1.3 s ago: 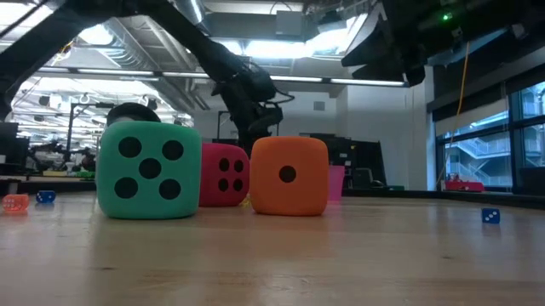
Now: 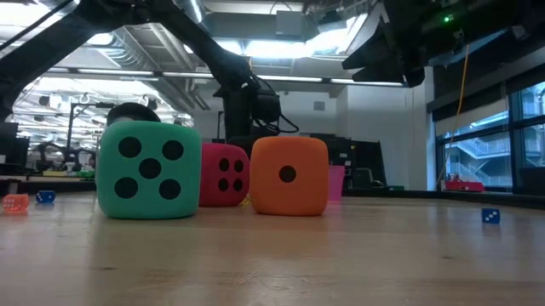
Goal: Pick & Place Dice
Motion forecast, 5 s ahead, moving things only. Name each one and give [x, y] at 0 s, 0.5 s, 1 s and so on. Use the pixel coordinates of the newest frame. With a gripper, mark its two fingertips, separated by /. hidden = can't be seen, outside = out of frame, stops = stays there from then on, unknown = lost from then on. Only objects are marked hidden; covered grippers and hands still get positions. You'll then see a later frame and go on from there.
robot's left gripper: [234, 182]/[234, 182] [229, 183]/[229, 183] [229, 183]/[230, 183] [232, 170]/[233, 171] [249, 130]/[253, 129] [258, 119]/[261, 117] [260, 31]/[261, 26] [237, 11]/[237, 3] [210, 21]/[209, 12] [196, 57]/[193, 47] [181, 80]/[178, 70]
robot's right gripper: [343, 67]/[352, 79] [343, 67]/[352, 79] [343, 67]/[352, 80] [343, 67]/[352, 80] [343, 68]/[353, 79] [342, 65]/[351, 75] [337, 42]/[344, 54] [335, 29]/[342, 43] [334, 13]/[338, 31] [336, 7]/[336, 29] [338, 22]/[337, 45]

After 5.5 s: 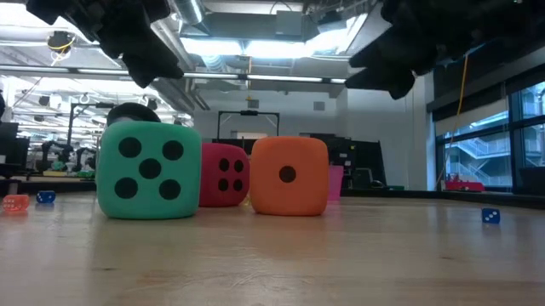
small blue die: [490, 216] [490, 216] [490, 216] [490, 216] [490, 216] [490, 216] [490, 216] [490, 216] [469, 187] [401, 89] [338, 32]
robot's left gripper: [185, 76]/[182, 66] [201, 92]/[198, 83] [219, 91]/[217, 82] [220, 89]/[218, 81] [222, 86]/[220, 77] [222, 86]/[220, 77] [222, 86]/[220, 77] [222, 86]/[220, 77] [222, 87]/[220, 77] [223, 86]/[222, 77] [243, 39]/[243, 25]
robot's right gripper: [353, 64]/[347, 85] [418, 92]/[401, 111] [457, 139]/[456, 158] [488, 198]/[488, 205] [501, 222]/[496, 221] [495, 222]/[492, 221] [493, 222]/[492, 221] [494, 222]/[493, 221] [476, 198]/[474, 198] [393, 84]/[392, 85] [340, 34]/[340, 31]

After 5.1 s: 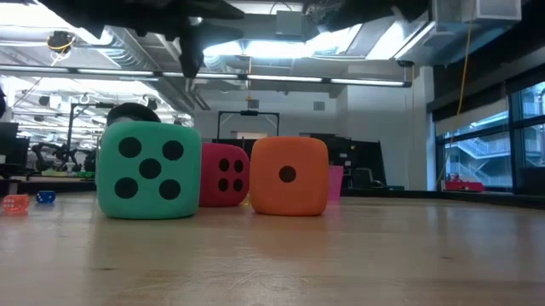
small blue die: [326, 23] [304, 19] [281, 16] [268, 13] [261, 11] [257, 10] [258, 13] stops
robot's left gripper: [244, 38]/[244, 24] [249, 44]/[249, 29] [260, 28]/[258, 12] [260, 21]/[258, 5] [261, 20]/[259, 4] [261, 19]/[259, 4] [261, 17]/[259, 4] [260, 17]/[259, 5] stops
robot's right gripper: [326, 30]/[326, 27] [286, 22]/[287, 21] [274, 22]/[275, 20] [268, 8]/[270, 7] [260, 12]/[262, 11] [258, 16]/[260, 14] [258, 16]/[260, 15] [257, 16]/[259, 14] [256, 16]/[258, 14] stops

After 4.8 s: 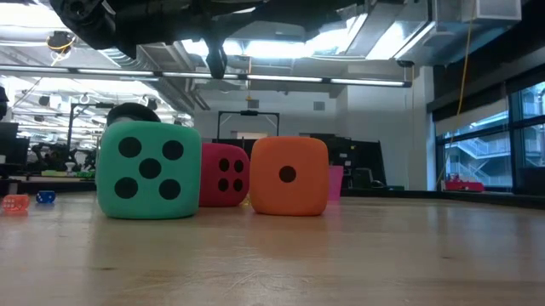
small blue die: [257, 14] [257, 17] [256, 19] [248, 37] [244, 65] [255, 95] [255, 139] hidden hidden hidden hidden
robot's left gripper: [260, 13]/[260, 9] [259, 11]/[259, 8] [259, 20]/[258, 18] [247, 38]/[247, 36] [243, 65]/[243, 64] [252, 95]/[253, 95] [250, 134]/[251, 134] [242, 161]/[242, 161] [238, 168]/[238, 168] stops
robot's right gripper: [253, 14]/[258, 12] [258, 12]/[266, 8] outside outside [352, 32]/[360, 35] [360, 42]/[366, 51] [360, 43]/[365, 54] [363, 51]/[367, 61] stops

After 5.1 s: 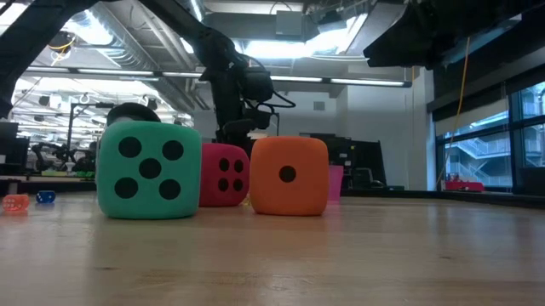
robot's left gripper: [236, 169]/[237, 169] [235, 169]/[238, 169] [246, 142]/[249, 142] [264, 68]/[265, 65] [242, 33]/[242, 25] [229, 41]/[227, 32] [224, 48]/[222, 39] [220, 68]/[215, 51] [223, 47]/[214, 18] [237, 13]/outside [240, 19]/outside
robot's right gripper: [365, 55]/[368, 64] [366, 57]/[369, 67] [366, 57]/[369, 67] [360, 44]/[365, 54] [358, 38]/[364, 50] [358, 40]/[363, 49] [358, 43]/[362, 50] [356, 41]/[361, 51] [355, 43]/[360, 52] [355, 47]/[361, 55] [356, 48]/[361, 56]

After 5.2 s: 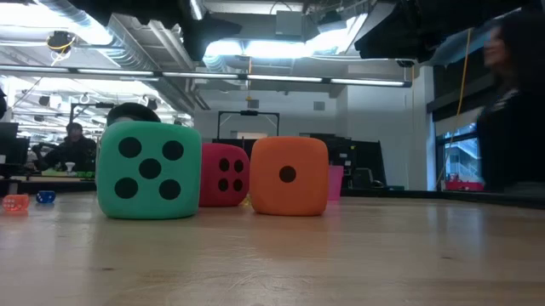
robot's left gripper: [240, 30]/outside [243, 38]/outside [243, 45]/[236, 8] [238, 60]/[239, 32] [227, 111]/[222, 107] [219, 130]/[200, 130] [229, 135]/[205, 141] [219, 137]/[193, 139] [234, 138]/[201, 141] [231, 153]/[196, 154] [228, 153]/[196, 156]
robot's right gripper: [356, 47]/[360, 56] [356, 47]/[360, 56] [356, 47]/[360, 56] [357, 51]/[361, 60] [359, 57]/[363, 65] [361, 60]/[364, 68] stops

